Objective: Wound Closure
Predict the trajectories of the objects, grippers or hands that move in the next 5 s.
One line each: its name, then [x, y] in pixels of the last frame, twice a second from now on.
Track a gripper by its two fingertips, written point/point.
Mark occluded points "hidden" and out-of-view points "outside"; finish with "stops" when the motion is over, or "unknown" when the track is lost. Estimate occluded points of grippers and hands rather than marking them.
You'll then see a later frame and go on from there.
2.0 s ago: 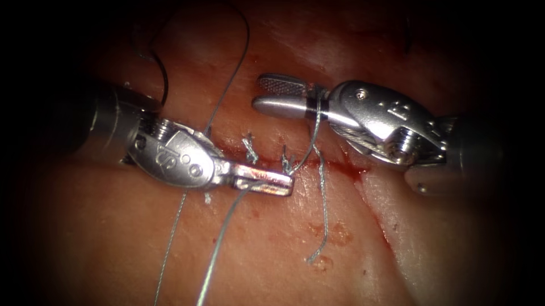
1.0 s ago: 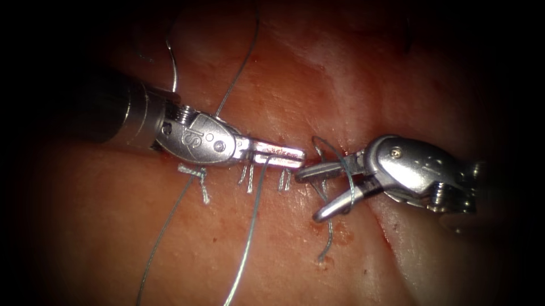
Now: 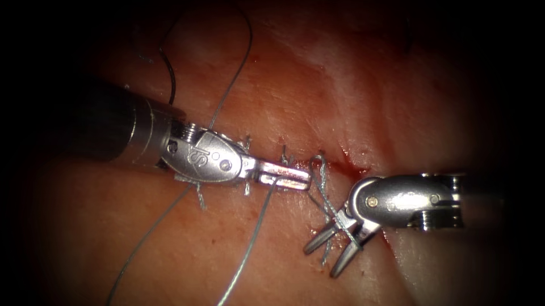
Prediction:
curved suture needle: [160, 105] [154, 112] [137, 140] [116, 184] [104, 213] [97, 228] [95, 218] [93, 218] stops
long blue-grey suture thread: [233, 174] [222, 171] [227, 178] [227, 185] [222, 189] [221, 190] [214, 188] [219, 184] [224, 180] [229, 178] [234, 181]
short suture tail piece: [328, 243] [332, 203] [334, 156] [329, 120] [326, 106] [335, 109] stops
left gripper: [312, 175]/[309, 185] [302, 235]/[299, 245] outside outside outside outside outside outside [355, 28]/[355, 41] [344, 32]/[344, 44] [335, 56]/[335, 66]
right gripper: [306, 251]/[333, 275] [316, 211]/[328, 224] [316, 156]/[322, 165] [309, 110]/[314, 119] [310, 91]/[314, 100] [325, 89]/[330, 104] [341, 73]/[346, 116] [299, 91]/[301, 119] [256, 109]/[256, 122] [229, 135]/[227, 143] [256, 129]/[254, 139]

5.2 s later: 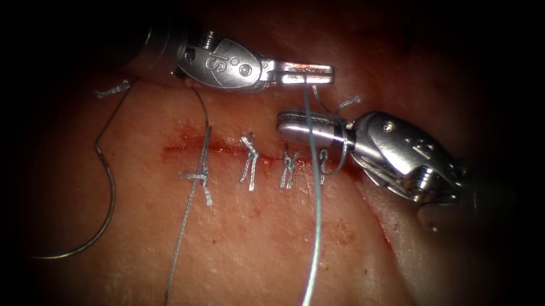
long blue-grey suture thread: [236, 183] [232, 191] [229, 196] [227, 199] [226, 200] [226, 200] [226, 200] [247, 183] [266, 167] [278, 153] [285, 144]
short suture tail piece: [339, 109] [339, 109] [339, 109] [339, 109] [335, 111] [327, 114] [320, 117] [323, 153] [324, 182] [321, 190] [319, 196]
left gripper: [334, 70]/[334, 80] [334, 103]/[333, 113] [336, 129]/[334, 139] [340, 144]/[338, 154] [339, 151]/[337, 160] [334, 151]/[332, 161] [329, 152]/[327, 162] [317, 76]/[316, 85] [307, 15]/[307, 24] outside outside
right gripper: [279, 116]/[278, 128] [308, 101]/[303, 119] [333, 93]/[324, 114] [353, 100]/[341, 116] [352, 106]/[341, 118] [336, 111]/[329, 120] [321, 117]/[318, 122] [323, 158]/[320, 164] [324, 193]/[321, 199] [323, 200]/[320, 206] [322, 207]/[319, 213]

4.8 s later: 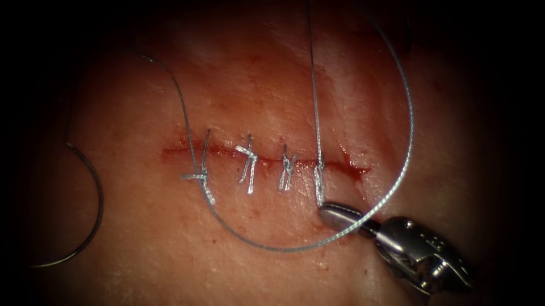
long blue-grey suture thread: [285, 144] [285, 144] [284, 143] [284, 141] [279, 143] [274, 144] [272, 147] [272, 149] stops
short suture tail piece: [319, 194] [319, 200] [308, 212] [312, 218] [336, 213] [360, 209] [353, 210] [340, 211] [330, 212] [320, 212] [337, 215]
right gripper: [322, 205]/[319, 211] [322, 210]/[319, 216] [312, 223]/[308, 229] [314, 229]/[311, 235] [348, 190]/[338, 216] [382, 152]/[366, 196] [356, 132]/[336, 172] [325, 120]/[303, 155] [310, 116]/[288, 150] [296, 111]/[273, 144] [282, 118]/[272, 133]

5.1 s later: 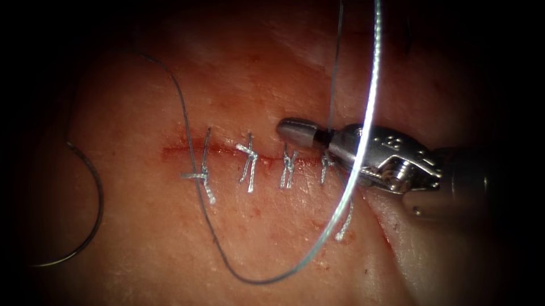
long blue-grey suture thread: [274, 153] [251, 149] [247, 157] [317, 199] [318, 207] [315, 212] stops
short suture tail piece: [348, 216] [348, 216] [348, 216] [348, 216] [348, 216] [348, 216] [348, 216] [350, 216] [352, 217] [356, 214] [354, 193]
left gripper: outside outside [196, 0]/[200, 37] [190, 24]/[154, 113] [277, 65]/[243, 164] [329, 135]/[301, 215] [356, 173]/[324, 235] [372, 184]/[340, 238] [385, 192]/[353, 241] [387, 203]/[365, 238] [379, 201]/[373, 212]
right gripper: [280, 122]/[277, 129] [346, 104]/[323, 144] [405, 109]/[387, 147] [417, 116]/[399, 155] [438, 122]/[422, 162] outside [456, 81]/[437, 119] [445, 88]/[425, 130] [436, 95]/[414, 139] [431, 98]/[410, 141] [430, 102]/[409, 145]

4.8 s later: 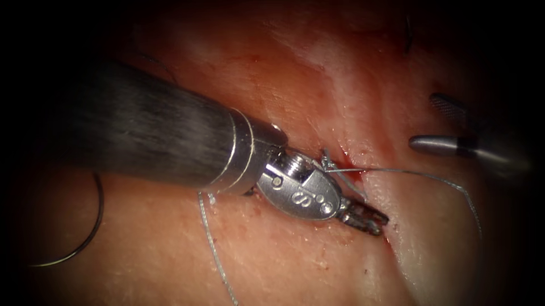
short suture tail piece: [361, 209] [344, 168] [335, 145] [330, 132] [329, 132] [329, 131] [333, 131] [334, 131] [332, 131] [310, 118] [219, 85]
left gripper: [387, 220]/[381, 232] [367, 171]/[362, 182] [355, 139]/[352, 149] [349, 119]/[346, 129] [353, 122]/[350, 132] [357, 123]/[354, 133] [365, 125]/[362, 136] [365, 127]/[362, 137] [363, 125]/[360, 136] [341, 112]/[339, 122] [251, 78]/[250, 88]
right gripper: [430, 99]/[410, 142] [429, 107]/[407, 150] [394, 118]/[373, 162] [351, 127]/[330, 171] [319, 122]/[297, 161] [300, 120]/[273, 156] [298, 119]/[269, 155] [297, 120]/[268, 155] [288, 130]/[275, 149] [292, 133]/[285, 147] [321, 123]/[301, 164]

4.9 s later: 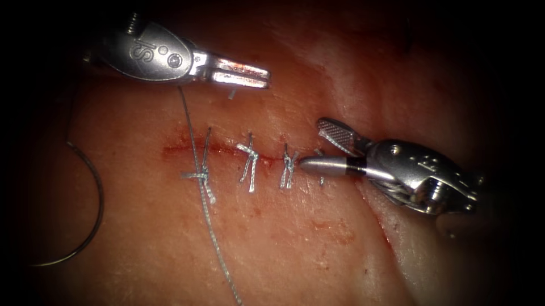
curved suture needle: [83, 215] [83, 215] [86, 215] [90, 216] [93, 216] [93, 216] [115, 199] [169, 155] [243, 119] [328, 103] [335, 119]
long blue-grey suture thread: [315, 212] [315, 212] [315, 212] [315, 212] [315, 212] [315, 211] [302, 201] [270, 181] [261, 167] [282, 162] [287, 167]
short suture tail piece: [236, 82] [149, 94] [135, 99] [138, 103] [140, 105] [140, 105] [140, 105] [140, 105] [140, 105] hidden hidden
left gripper: [269, 75]/[267, 85] [180, 91]/[179, 101] [147, 78]/[141, 110] [127, 59]/[115, 117] [106, 91]/[95, 171] [89, 186]/[89, 262] [97, 216]/[103, 267] [133, 184]/[135, 211] [197, 150]/[198, 164] [284, 126]/[285, 141] [290, 142]/[291, 158]
right gripper: [318, 123]/[299, 164] [329, 122]/[310, 165] [332, 122]/[313, 166] [333, 123]/[314, 167] [334, 123]/[316, 167] [345, 115]/[325, 162] [355, 108]/[333, 159] [349, 114]/[327, 168] [361, 113]/[340, 165] [391, 102]/[376, 145] [397, 112]/[391, 141]

